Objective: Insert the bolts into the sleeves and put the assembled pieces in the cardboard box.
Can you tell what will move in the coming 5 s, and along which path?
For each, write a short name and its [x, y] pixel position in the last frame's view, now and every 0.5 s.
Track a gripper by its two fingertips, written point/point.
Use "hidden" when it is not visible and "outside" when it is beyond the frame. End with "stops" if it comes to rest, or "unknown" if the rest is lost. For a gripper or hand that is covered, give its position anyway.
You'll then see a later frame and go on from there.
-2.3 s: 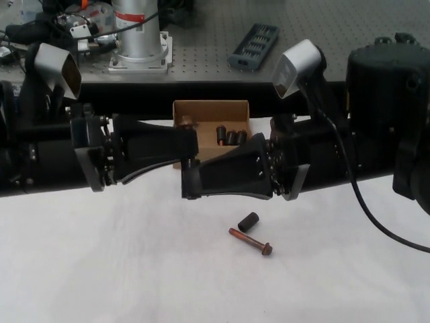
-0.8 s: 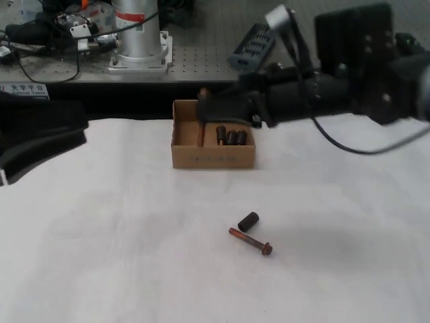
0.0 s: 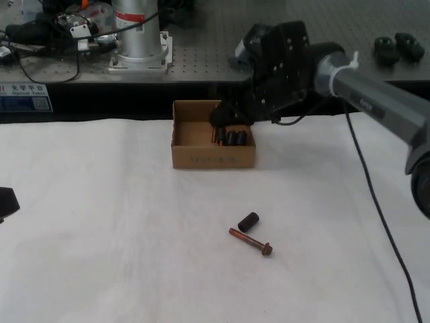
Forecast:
copper flange bolt: [216, 122] [206, 132] [197, 140] [198, 140] [203, 139] [209, 138] stops
black sleeve: [216, 116] [206, 126] [195, 136] [196, 137] [202, 136] [208, 136] [212, 135] stops
robot's left gripper: outside outside outside outside [41, 226]/[55, 224] [78, 244]/[91, 245] [78, 244]/[91, 246] [73, 238]/[86, 247] [71, 236]/[84, 247] [66, 251]/[79, 263] [62, 250]/[76, 261]
robot's right gripper: [212, 122]/[217, 124] [206, 121]/[217, 124] [214, 115]/[228, 118] [269, 114]/[286, 111] [293, 191]/[312, 182] [355, 257]/[374, 242] [307, 208]/[317, 186] [279, 192]/[277, 177] [263, 221]/[256, 207] [258, 224]/[249, 208] [256, 233]/[246, 217]

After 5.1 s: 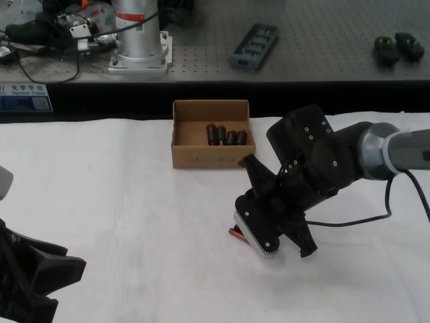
black sleeve: [245, 224] [243, 224] [242, 224] hidden hidden hidden [375, 234] [373, 238] stops
robot's left gripper: [62, 250]/[76, 261] [62, 250]/[75, 261] [62, 250]/[75, 261] [65, 243]/[79, 254] [128, 178]/[142, 203] [205, 196]/[208, 222] [254, 185]/[257, 207] [266, 203]/[267, 224] [268, 227]/[268, 247] [269, 232]/[269, 248] [268, 235]/[269, 251]
robot's right gripper: [256, 233]/[246, 217] [254, 233]/[244, 219] [253, 227]/[249, 221] [249, 161]/[250, 154] [304, 156]/[307, 148] [365, 185]/[369, 176] [394, 262]/[397, 253] [389, 255]/[392, 247] stops

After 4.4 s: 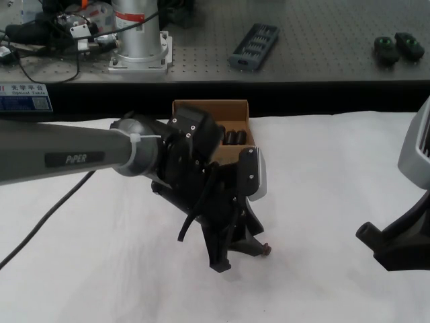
copper flange bolt: [250, 242] [250, 242] [248, 246] [247, 249] [238, 212] [190, 166] [179, 133] [168, 101] [167, 100] [167, 100] [164, 97]
black sleeve: [373, 238] [373, 238] [373, 238] [373, 238] [373, 238] [320, 217] [248, 192] [175, 168] [173, 158] [173, 153] [178, 149]
robot's left gripper: [269, 228]/[269, 245] [268, 235]/[268, 252] [267, 238]/[267, 254] [263, 248]/[263, 253] [262, 219]/[263, 224] [212, 159]/[216, 163] [191, 98]/[195, 97] [166, 85]/[169, 82] [166, 84]/[168, 81] [166, 82]/[168, 80] [165, 81]/[167, 78]
robot's right gripper: [389, 255]/[392, 246] [389, 255]/[392, 246] [389, 255]/[392, 246] [389, 255]/[392, 246] [389, 254]/[392, 246] [343, 232]/[346, 224] [209, 227]/[213, 222] [174, 177]/[179, 174] [171, 166]/[176, 164] [172, 163]/[178, 160] [177, 157]/[182, 155]

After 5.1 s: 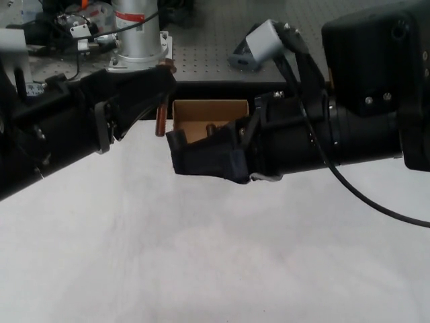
copper flange bolt: [163, 97] [165, 94] [168, 96] [171, 98] [174, 100] [174, 101] [178, 103] [187, 118] [201, 141] [217, 163] [230, 145]
black sleeve: [179, 148] [178, 171] [177, 166] [177, 161] [176, 157] [176, 155] [185, 148] [195, 150] [203, 155] [212, 157] [226, 136]
robot's left gripper: [164, 80]/[166, 78] [163, 76]/[165, 74] [173, 81]/[175, 78] [173, 81]/[175, 79] [175, 83]/[177, 80] [176, 84]/[177, 82] [176, 85]/[178, 83] [182, 99]/[184, 97] [186, 136]/[187, 135] [182, 148]/[185, 145] [168, 155]/[170, 148]
robot's right gripper: [176, 158]/[181, 157] [179, 181]/[183, 179] [170, 169]/[175, 167] [167, 166]/[172, 164] [176, 164]/[181, 162] [175, 162]/[180, 161] [184, 159]/[189, 157] [196, 152]/[200, 150] [208, 177]/[212, 175] [216, 168]/[219, 166] [230, 146]/[234, 144]

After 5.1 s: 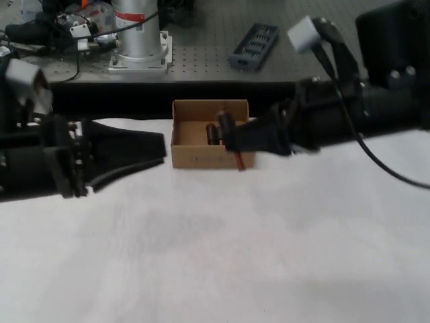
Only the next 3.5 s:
copper flange bolt: [232, 139] [221, 131] [210, 123] [210, 127] hidden hidden hidden hidden
black sleeve: [229, 131] [219, 124] [210, 118] [209, 121] hidden hidden hidden hidden
robot's left gripper: [158, 154]/[159, 149] [72, 125]/[72, 124] [16, 197]/[17, 196] [12, 201]/[14, 200] [12, 201]/[14, 200] [12, 201]/[14, 200] [15, 255]/[17, 254] outside
robot's right gripper: [229, 131]/[233, 130] [211, 78]/[215, 79] [200, 106]/[204, 107] [208, 120]/[212, 121] [209, 131]/[220, 134] [220, 130]/[233, 132] [275, 165]/[291, 162] [374, 300]/[394, 293]

